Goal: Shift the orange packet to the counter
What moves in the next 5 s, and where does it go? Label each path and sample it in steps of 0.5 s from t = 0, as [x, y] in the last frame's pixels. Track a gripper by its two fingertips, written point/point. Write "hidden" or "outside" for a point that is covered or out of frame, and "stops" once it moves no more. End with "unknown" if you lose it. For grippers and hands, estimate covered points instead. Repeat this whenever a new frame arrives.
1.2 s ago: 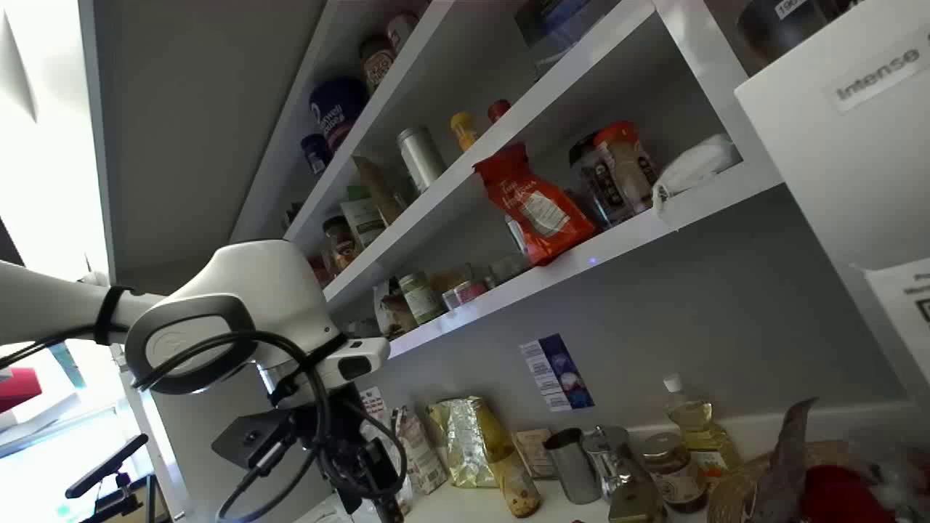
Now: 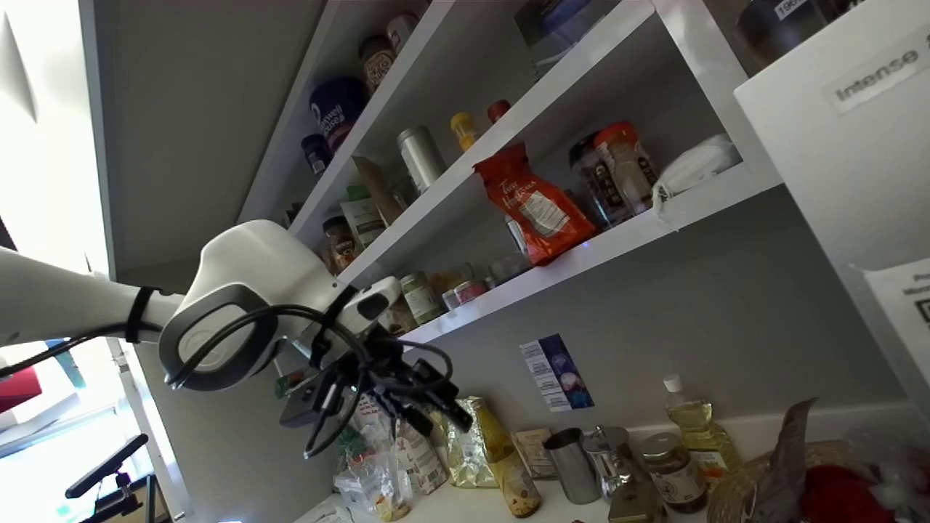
orange packet: [533, 208] [533, 208] [533, 208] [533, 208] [533, 208] [529, 210] [524, 213] [474, 293] [417, 384] [367, 450] [324, 487]
gripper: [471, 427]/[434, 433] [483, 312]/[454, 336] [489, 232]/[465, 264] [507, 190]/[484, 225] [535, 202]/[512, 230] [544, 217]/[534, 228] [534, 226]/[533, 226] [500, 249]/[500, 250] [429, 386]/[428, 386] [350, 489]/[349, 489] [301, 518]/[300, 518]

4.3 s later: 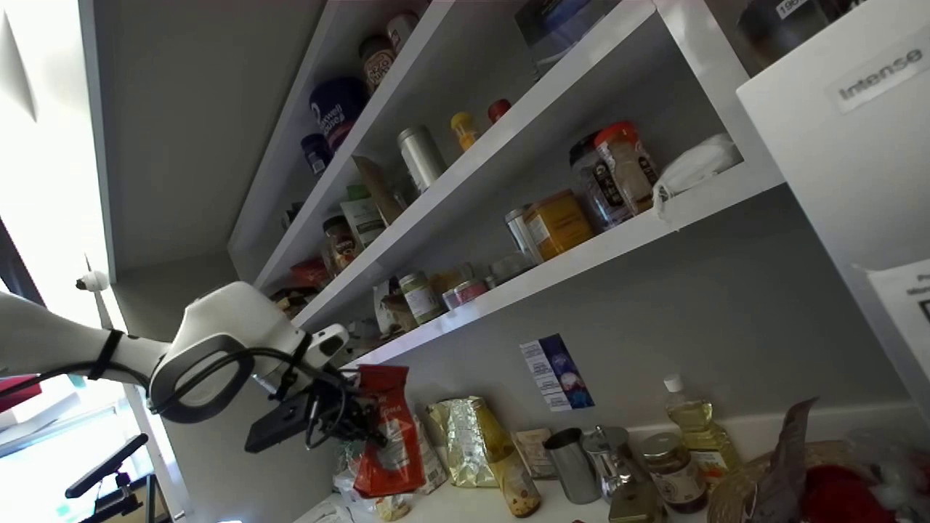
orange packet: [387, 433] [344, 470] [301, 507] [306, 515] [320, 519] [336, 520] [343, 522] [340, 522] hidden hidden [323, 522]
gripper: [386, 449]/[385, 450] [315, 512]/[313, 513] outside outside outside outside outside outside outside outside outside

